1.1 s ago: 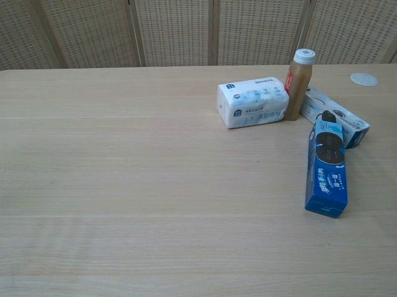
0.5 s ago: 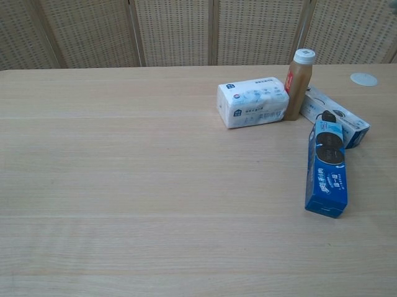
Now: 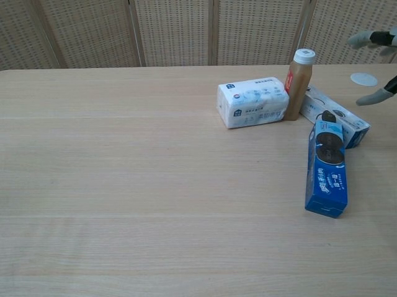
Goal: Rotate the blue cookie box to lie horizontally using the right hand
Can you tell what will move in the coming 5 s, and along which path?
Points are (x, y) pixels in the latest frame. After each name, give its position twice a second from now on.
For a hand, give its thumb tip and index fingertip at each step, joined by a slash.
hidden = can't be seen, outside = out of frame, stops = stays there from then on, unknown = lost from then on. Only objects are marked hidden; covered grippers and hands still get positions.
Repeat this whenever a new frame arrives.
blue cookie box: (326, 168) (326, 168) (326, 168) (316, 144) (307, 137) (307, 137) (307, 137) (305, 137) stops
white cookie box: (334, 116) (334, 116) (334, 116) (339, 114) (343, 111) (344, 110) (344, 110) (345, 111) (350, 101) (359, 66) (363, 18)
five-fingered robot hand: (357, 103)/(348, 42) (332, 114)/(328, 62) (326, 120)/(326, 75) (333, 114)/(333, 74) (355, 110)/(357, 63) (370, 115)/(368, 68) (363, 129)/(355, 83) (351, 128)/(344, 89) (355, 118)/(356, 87) (365, 84)/(372, 54) (364, 36)/(373, 9)

